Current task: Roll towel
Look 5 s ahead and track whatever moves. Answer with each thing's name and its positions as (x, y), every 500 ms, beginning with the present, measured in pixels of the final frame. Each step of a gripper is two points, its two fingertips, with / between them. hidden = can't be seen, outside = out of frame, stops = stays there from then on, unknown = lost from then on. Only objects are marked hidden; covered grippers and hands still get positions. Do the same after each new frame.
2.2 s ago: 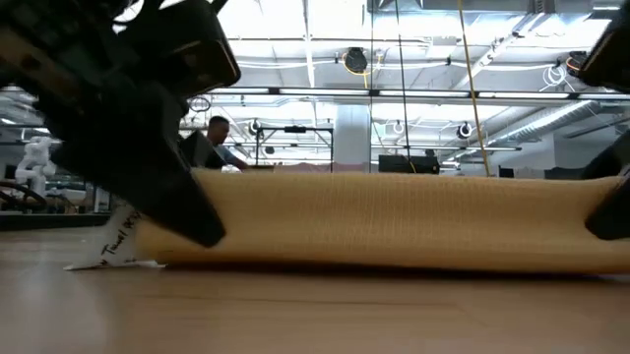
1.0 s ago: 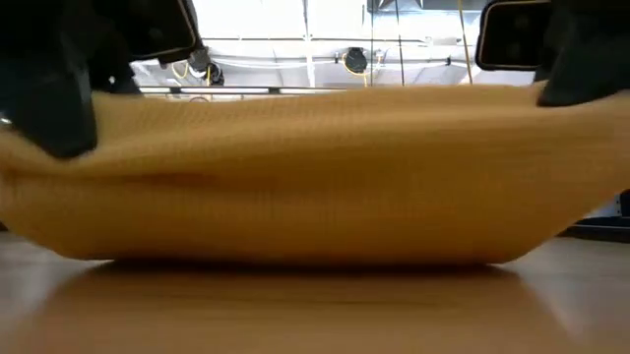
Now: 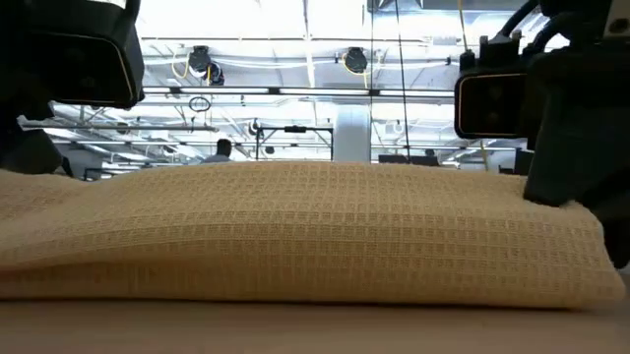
yellow waffle towel: (281, 233) (284, 225) (284, 224) (280, 227) (281, 223) (283, 220) (283, 220) (276, 224) (267, 237) (262, 242) (256, 239)
robot's left gripper: outside outside outside outside outside outside outside outside outside (14, 257)/outside (15, 191)/outside
robot's right gripper: (529, 213)/(525, 237) (628, 136)/(577, 156) outside/(519, 90) (473, 236)/(408, 184) (410, 294)/(379, 254) (458, 191)/(406, 157) outside/(490, 54) (449, 252)/(370, 173) (369, 276)/(341, 218) (365, 297)/(335, 251) (367, 304)/(339, 260)

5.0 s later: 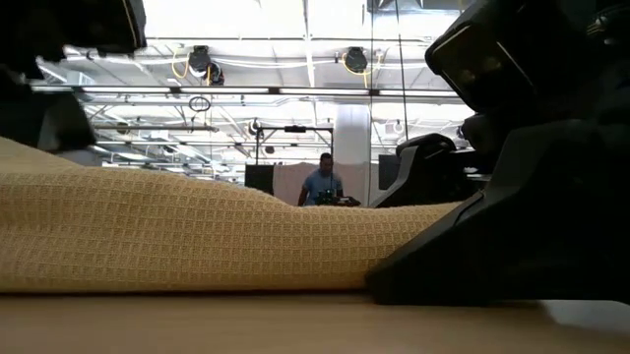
yellow waffle towel: (256, 239) (256, 239) (255, 238) (254, 237) (254, 237) (254, 237) (252, 233) (250, 227) (243, 206) (237, 207) (233, 197)
robot's left gripper: (15, 191)/outside (110, 1)/outside (97, 208)/outside (132, 144)/(83, 99) (122, 187)/outside (119, 248)/outside (95, 264)/(64, 273) (62, 269)/(32, 274) (40, 224)/(3, 222) (86, 207)/outside (86, 80)/outside
robot's right gripper: (367, 304)/(339, 260) (365, 305)/(340, 262) (362, 303)/(339, 264) (361, 302)/(340, 265) (362, 304)/(342, 268) (362, 304)/(342, 269) (351, 282)/(341, 264) (349, 278)/(349, 278) (333, 245)/(333, 247) (326, 233)/(327, 237) (315, 206)/(316, 212)

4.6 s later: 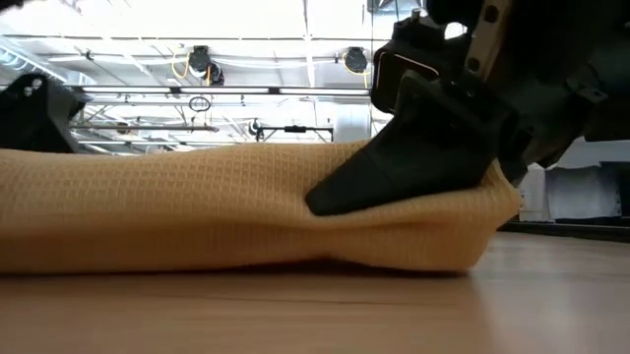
yellow waffle towel: (236, 208) (232, 195) (231, 198) (230, 202) (230, 202) (243, 213) (248, 217) (255, 214) (247, 214) (228, 218) (211, 218)
robot's left gripper: (90, 196)/outside (84, 63)/outside (93, 153)/outside (141, 209)/(48, 278) (133, 250)/(76, 292) (106, 264)/(102, 266) (124, 269)/(120, 270) (79, 268)/(71, 268) (62, 267)/(54, 266) (44, 261)/(17, 259) (31, 173)/outside
robot's right gripper: (325, 231)/(326, 236) (315, 207)/(316, 213) (319, 221)/(321, 227) (319, 221)/(320, 227) (319, 221)/(320, 227) (369, 224)/(365, 256) (530, 93)/(456, 124) (562, 201)/(458, 150) (406, 224)/(380, 205) (349, 231)/(348, 232) (337, 244)/(337, 245)

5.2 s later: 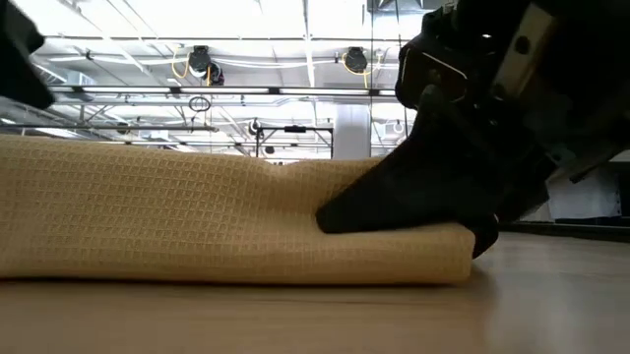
yellow waffle towel: (207, 217) (197, 207) (193, 211) (193, 214) (193, 217) (199, 226) (201, 230) stops
robot's left gripper: (58, 102)/outside (25, 129)/outside (80, 161)/outside (97, 173)/outside (107, 218)/outside (94, 237)/(16, 280) (79, 248)/(21, 277) (75, 251)/(15, 279) stops
robot's right gripper: (333, 240)/(334, 242) (322, 237)/(323, 240) (327, 249)/(328, 252) (328, 250)/(329, 253) (326, 250)/(328, 253) (346, 221)/(350, 245) (628, 223)/(508, 225) (516, 144)/(453, 141) (334, 238)/(337, 212) (329, 195)/(334, 185) (312, 253)/(324, 242)

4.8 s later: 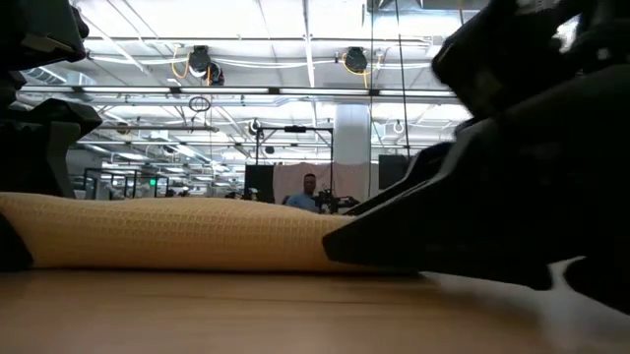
yellow waffle towel: (199, 234) (195, 230) (199, 233) (205, 237) (202, 235) (199, 232) (194, 228) (190, 225) (185, 223) stops
robot's left gripper: (73, 252)/(12, 280) (74, 251)/(14, 279) (72, 252)/(12, 279) (69, 254)/(9, 280) (66, 256)/(6, 281) (62, 249)/(6, 269) (58, 200)/(4, 203) (14, 110)/outside (20, 164)/outside (49, 192)/outside (28, 225)/outside
robot's right gripper: (327, 245)/(335, 227) (310, 263)/(324, 257) (325, 266)/(332, 253) (365, 210)/(363, 198) (348, 260)/(358, 243) (336, 266)/(347, 264) (338, 270)/(342, 270) (335, 268)/(339, 269) (318, 248)/(323, 255) (326, 270)/(330, 276) (326, 269)/(329, 276)

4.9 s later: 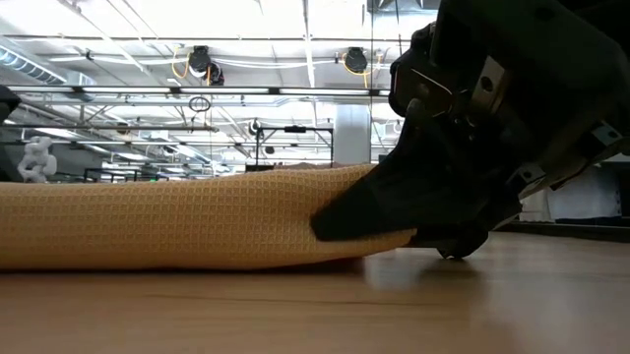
yellow waffle towel: (183, 222) (189, 220) (197, 219) (204, 220) (202, 218) (201, 216) (185, 216) (171, 210) (166, 210) (160, 210) (154, 209)
robot's left gripper: (40, 221)/outside outside (8, 231)/outside (49, 220)/(40, 219) (53, 217)/(46, 215) (41, 238)/(34, 235) (40, 238)/(35, 234) outside outside outside outside
robot's right gripper: (326, 270)/(329, 276) (332, 227)/(335, 240) (377, 232)/(378, 265) (490, 113)/(447, 144) (407, 151)/(377, 150) (356, 210)/(343, 188) (313, 241)/(304, 229) (346, 206)/(325, 203) (315, 185)/(304, 193) (298, 159)/(286, 173) (326, 190)/(309, 205)

